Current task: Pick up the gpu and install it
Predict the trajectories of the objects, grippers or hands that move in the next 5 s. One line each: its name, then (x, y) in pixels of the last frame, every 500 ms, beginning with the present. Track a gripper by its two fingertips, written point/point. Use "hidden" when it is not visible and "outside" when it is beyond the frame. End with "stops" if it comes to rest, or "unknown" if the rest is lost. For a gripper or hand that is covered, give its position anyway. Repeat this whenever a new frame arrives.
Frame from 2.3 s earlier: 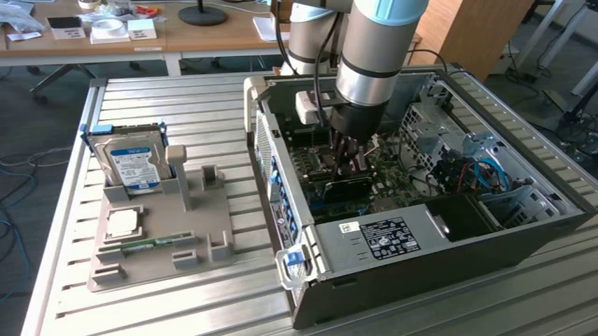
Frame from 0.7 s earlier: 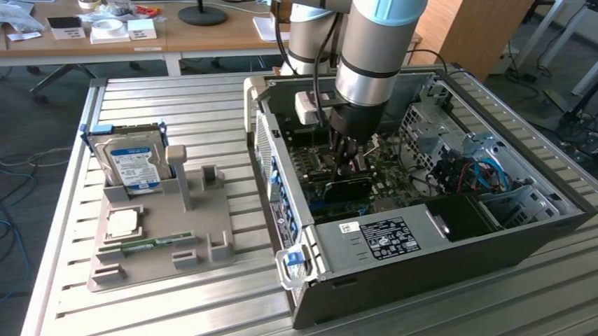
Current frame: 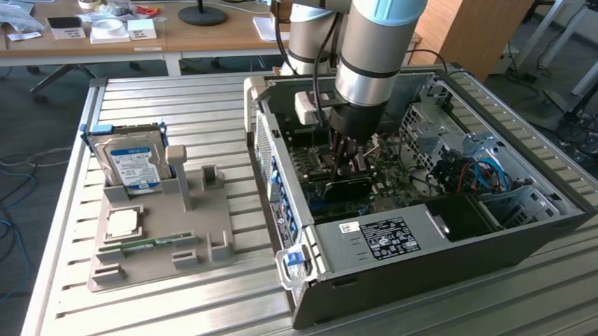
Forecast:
gripper: (337, 178)/(337, 178) (336, 178)/(337, 178) (336, 178)/(337, 179) (336, 178)/(336, 179) (336, 178)/(336, 179) (337, 176)/(337, 177) (338, 172)/(338, 172) (340, 166)/(340, 166) (342, 159)/(342, 159) (344, 152)/(344, 152) (346, 146)/(346, 147)

